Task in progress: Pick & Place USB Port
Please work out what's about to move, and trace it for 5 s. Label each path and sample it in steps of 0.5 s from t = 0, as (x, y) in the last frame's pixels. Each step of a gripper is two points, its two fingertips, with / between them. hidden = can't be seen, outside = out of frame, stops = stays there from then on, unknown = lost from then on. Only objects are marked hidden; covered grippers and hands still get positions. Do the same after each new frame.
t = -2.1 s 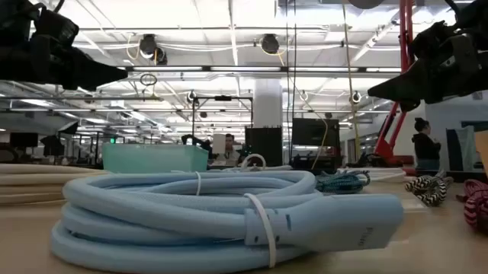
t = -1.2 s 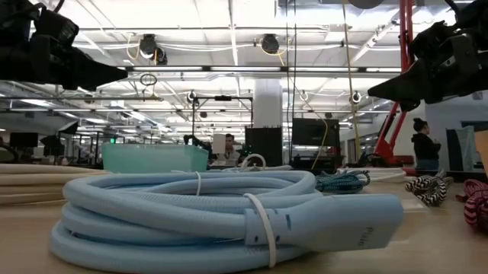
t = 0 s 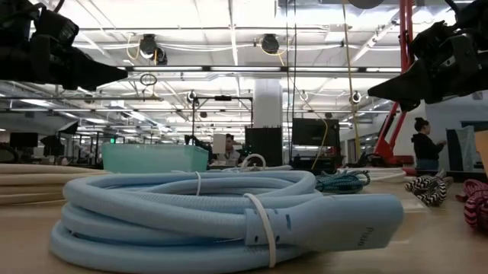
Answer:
robot's left gripper: (128, 74)/(128, 74) (128, 75)/(128, 75) (129, 77)/(130, 77) (106, 25)/(106, 24) (108, 15)/(108, 14) (113, 16)/(113, 15) (119, 22)/(118, 21) (118, 18)/(118, 18) stops
robot's right gripper: (376, 97)/(376, 97) (376, 97)/(376, 97) (374, 35)/(374, 35) (405, 9)/(405, 9) outside outside (372, 72)/(371, 84) (390, 127)/(375, 125) (409, 165)/(395, 161) (409, 183)/(396, 177) (413, 188)/(411, 187)

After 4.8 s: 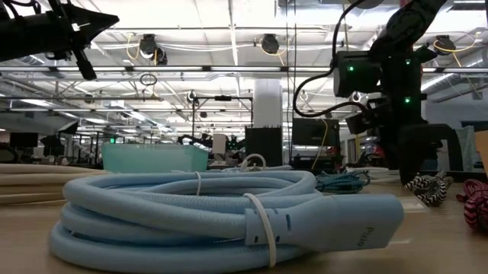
white coiled cable: (377, 175) (380, 161) (280, 68) (200, 81) (178, 95) (235, 50) hidden hidden hidden hidden hidden
robot's left gripper: (119, 17)/(119, 17) (120, 19)/(119, 18) (121, 22)/(120, 21) (117, 11)/(116, 11) (116, 10)/(116, 10) (116, 9)/(116, 8) (119, 15)/(119, 15) (116, 12)/(116, 11) outside outside outside
robot's right gripper: (413, 189)/(404, 184) (383, 164)/(383, 164) (268, 55)/(269, 56) (184, 65)/(185, 66) (151, 84)/(153, 85) (214, 26)/(216, 28) outside outside outside outside outside

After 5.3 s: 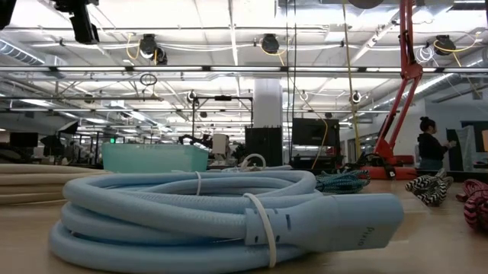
teal braided cable: (342, 180) (342, 180) (342, 180) (341, 179) (339, 179) (341, 180) (320, 149) hidden hidden hidden hidden
robot's right gripper: outside (355, 3)/(361, 21) (348, 117)/(361, 124) (357, 155)/(371, 160) (337, 164)/(351, 169) (348, 174)/(362, 178) (347, 183)/(349, 183) (252, 40)/(253, 41) outside outside outside

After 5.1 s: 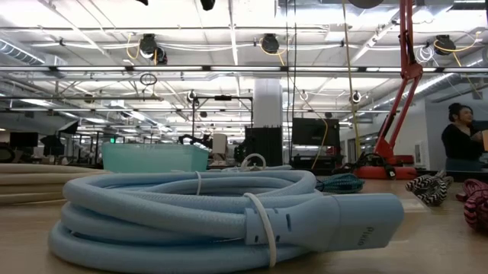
white coiled cable: hidden hidden hidden hidden hidden (153, 133) (156, 146) hidden hidden hidden hidden
teal braided cable: hidden hidden hidden hidden hidden (156, 135) (159, 147) hidden hidden hidden hidden
robot's left gripper: outside outside outside (165, 59)/(165, 58) (163, 114)/(163, 113) (164, 139)/(164, 139) (164, 152)/(163, 152) (161, 152)/(158, 154) (161, 132)/(158, 133) (160, 62)/(157, 50) (113, 91)/(105, 83)
robot's right gripper: outside outside outside outside outside outside outside outside outside outside outside/(255, 11)

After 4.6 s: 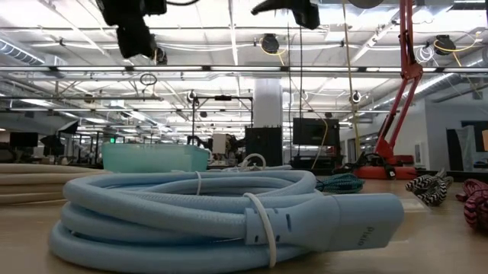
beige coiled cable: hidden hidden hidden hidden hidden (85, 125) (112, 117) (144, 106) (146, 127) (141, 151) hidden
robot's left gripper: (152, 56)/(149, 42) (107, 103)/(99, 95) (80, 152)/(68, 149) (82, 174)/(70, 175) (78, 196)/(68, 199) (89, 151)/(89, 151) (151, 65)/(151, 64) (158, 95)/(158, 95) (149, 147)/(149, 147) (148, 166)/(148, 166) (144, 173)/(144, 173)
robot's right gripper: outside/(253, 7) outside/(255, 11) outside/(255, 11) outside/(250, 23) (239, 1)/(248, 24) outside/(245, 19) outside/(244, 21) outside/(244, 20) outside/(244, 19) outside/(244, 19) (234, 1)/(244, 23)

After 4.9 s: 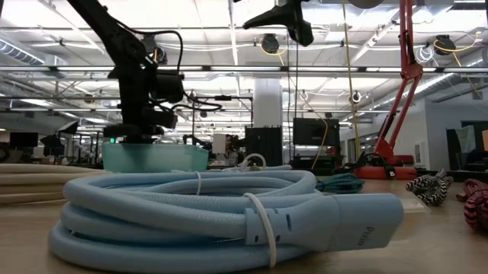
robot's left gripper: (145, 173)/(145, 173) (144, 171)/(142, 172) (146, 161)/(142, 164) (157, 148)/(156, 147) (173, 84)/(173, 83) (169, 46)/(169, 46) (161, 42)/(161, 41) (157, 37)/(156, 36) (156, 36)/(155, 35) (156, 38)/(156, 37) (151, 44)/(151, 43)
robot's right gripper: outside/(244, 22) outside/(242, 21) outside/(241, 21) outside/(241, 20) (241, 15)/(252, 35) (241, 92)/(256, 109) (240, 134)/(255, 146) (241, 143)/(256, 152) (252, 152)/(267, 160) (255, 182)/(268, 187) (261, 184)/(262, 184)

